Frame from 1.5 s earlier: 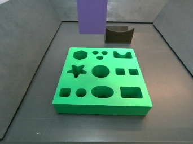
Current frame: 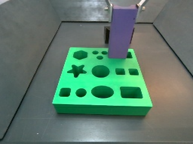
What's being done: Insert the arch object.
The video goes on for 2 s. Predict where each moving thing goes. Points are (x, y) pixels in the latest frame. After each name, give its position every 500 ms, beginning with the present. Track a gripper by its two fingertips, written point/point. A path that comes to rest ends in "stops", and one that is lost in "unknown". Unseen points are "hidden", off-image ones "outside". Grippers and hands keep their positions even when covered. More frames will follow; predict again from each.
purple arch block: (121, 32) (126, 31) (128, 32) (123, 37) (119, 43)
green shape board: (102, 81) (102, 81) (101, 81) (99, 81) (96, 82)
gripper: (110, 22)/(135, 23) (115, 22)/(141, 22) (117, 23)/(142, 23) (112, 29)/(136, 29) (108, 36)/(132, 36)

